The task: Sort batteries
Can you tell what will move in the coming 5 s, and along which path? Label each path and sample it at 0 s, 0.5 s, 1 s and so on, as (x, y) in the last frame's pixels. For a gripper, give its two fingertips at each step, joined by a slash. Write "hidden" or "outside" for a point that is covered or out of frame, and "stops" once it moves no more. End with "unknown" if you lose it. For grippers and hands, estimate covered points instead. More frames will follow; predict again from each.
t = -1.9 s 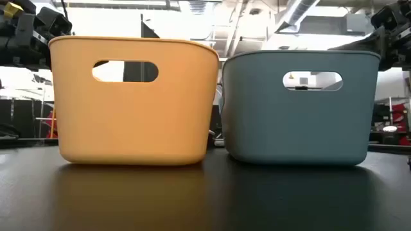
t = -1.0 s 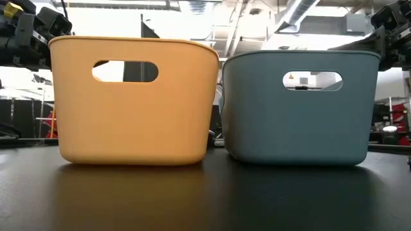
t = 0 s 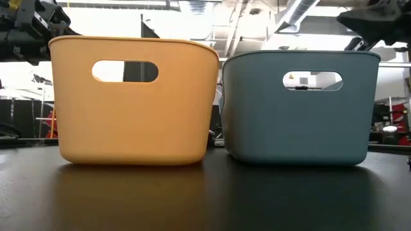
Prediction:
left gripper: (103, 46)/(103, 56) (104, 53)/(104, 58) (105, 54)/(105, 59) (106, 55)/(106, 60) (107, 55)/(107, 60) stops
right gripper: (336, 17)/(342, 53) (380, 70)/(392, 68) outside outside outside outside outside outside outside (354, 19)/(359, 20) (324, 23)/(328, 24)

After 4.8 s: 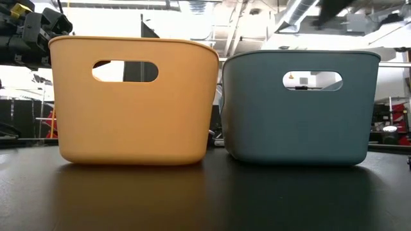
right gripper: (317, 25)/(321, 26) (335, 21)/(339, 21) (353, 17)/(358, 17) outside outside outside outside outside outside outside outside

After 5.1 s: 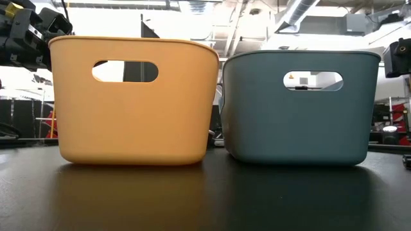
right gripper: outside outside outside outside (344, 49)/(352, 50) (308, 63)/(317, 64) outside outside outside outside outside

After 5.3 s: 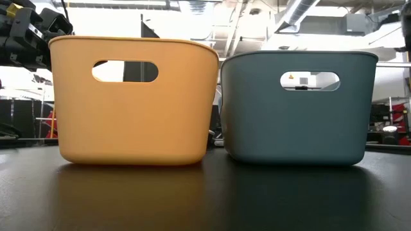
left gripper: (107, 58)/(107, 61) (101, 53)/(101, 58) (91, 43)/(91, 53) (87, 6)/(85, 37) (112, 33)/(103, 37) outside outside outside outside outside outside
right gripper: outside outside (292, 34)/(300, 38) (273, 18)/(274, 30) (269, 1)/(269, 7) (264, 3)/(267, 17) (262, 5)/(266, 18) (264, 4)/(267, 17) (269, 7)/(271, 15) stops

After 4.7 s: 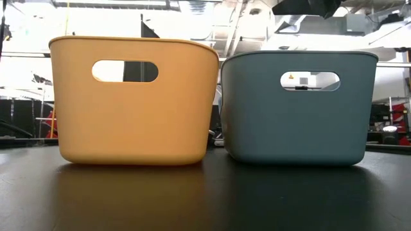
left gripper: outside outside outside outside outside outside (80, 44)/(77, 43) (150, 48)/(142, 47) (136, 51)/(121, 51) outside outside

